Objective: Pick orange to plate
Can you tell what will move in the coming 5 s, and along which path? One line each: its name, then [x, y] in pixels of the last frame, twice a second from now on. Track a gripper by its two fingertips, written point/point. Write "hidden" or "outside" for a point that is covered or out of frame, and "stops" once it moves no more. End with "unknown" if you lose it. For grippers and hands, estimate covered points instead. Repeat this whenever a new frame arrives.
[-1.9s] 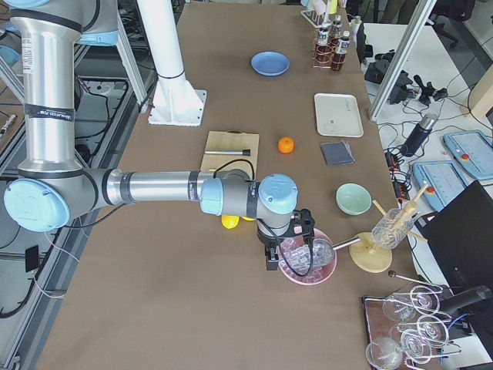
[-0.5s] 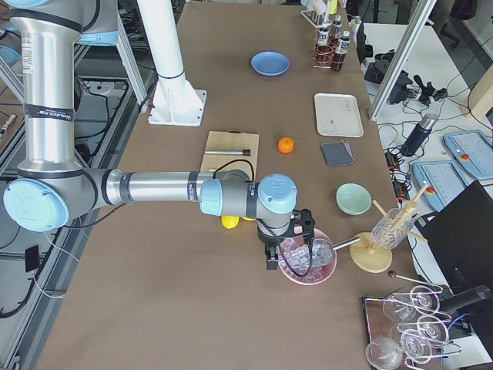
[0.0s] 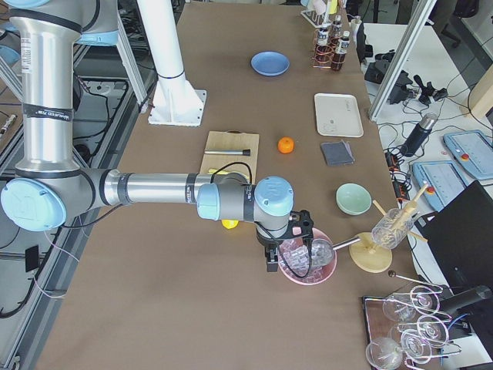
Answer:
robot's left gripper: outside outside outside outside outside outside outside outside [286, 9]/[284, 14] [279, 31]/[280, 35] [274, 43]/[274, 48]
robot's right gripper: [268, 237]/[271, 265] [269, 236]/[272, 265] [270, 238]/[272, 266] [272, 238]/[274, 267] [273, 238]/[274, 266] [274, 237]/[276, 266] [277, 235]/[279, 264] [285, 227]/[287, 255] [292, 213]/[294, 240] [294, 195]/[294, 219] [294, 182]/[294, 204]

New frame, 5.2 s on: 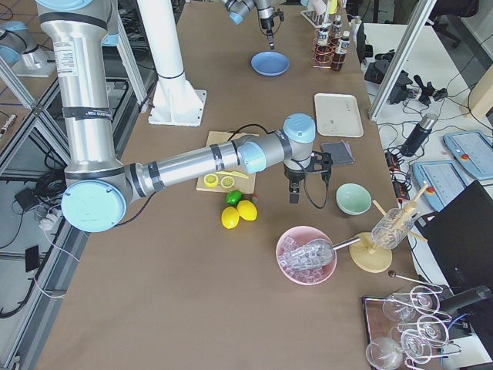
blue plate: [270, 63] [270, 63] [270, 63] [270, 62] [275, 74] [281, 86] [278, 94] [273, 101] [268, 108] stops
robot's left gripper: [271, 46]/[272, 51] [269, 53]/[268, 58] [269, 57]/[269, 57] [270, 52]/[270, 52] [279, 53]/[279, 53] [278, 73]/[279, 73] [266, 91]/[267, 91] [261, 96]/[262, 96] [264, 89]/[268, 92] [265, 86]/[269, 90] [266, 84]/[271, 88]
robot's right gripper: [294, 179]/[293, 201] [294, 176]/[293, 198] [294, 176]/[293, 197] [296, 171]/[296, 192] [296, 156]/[295, 175] [292, 134]/[290, 150] [290, 131]/[288, 145] [292, 133]/[291, 147] [289, 133]/[287, 147] [287, 137]/[286, 151] [288, 139]/[286, 152]

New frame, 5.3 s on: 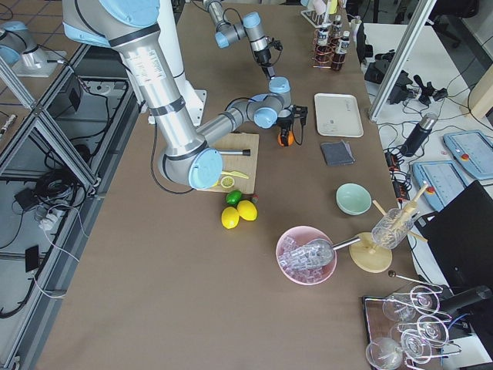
orange: [286, 139] [282, 125] [279, 112] [275, 102] [270, 105] [268, 107] stops
robot's left gripper: [270, 80]/[274, 84] [284, 60]/[285, 66] [289, 41]/[290, 48] [286, 26]/[285, 32] [284, 15]/[281, 22] [284, 14]/[281, 21] [284, 12]/[281, 18] outside/[278, 5] outside stops
robot's right gripper: [288, 134]/[286, 145] [289, 112]/[288, 123] [282, 101]/[281, 112] [277, 99]/[275, 110] [270, 104]/[269, 113] [269, 103]/[268, 114] [273, 88]/[271, 100] [285, 100]/[284, 114] [290, 153]/[294, 171] [282, 210]/[285, 237] [286, 240]/[289, 268]

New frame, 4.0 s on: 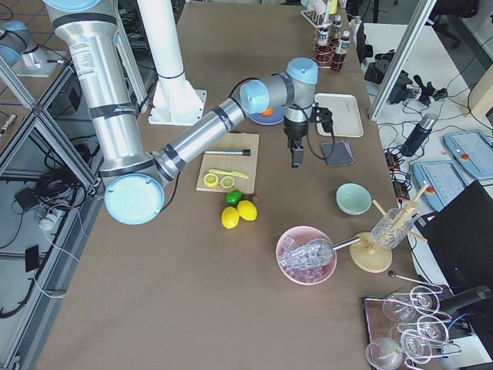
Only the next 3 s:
robot's right gripper: [290, 148]/[294, 166] [282, 207]/[286, 233] [285, 239]/[289, 267] [287, 240]/[291, 268] [289, 238]/[293, 267] [291, 237]/[295, 265] [293, 235]/[297, 264]

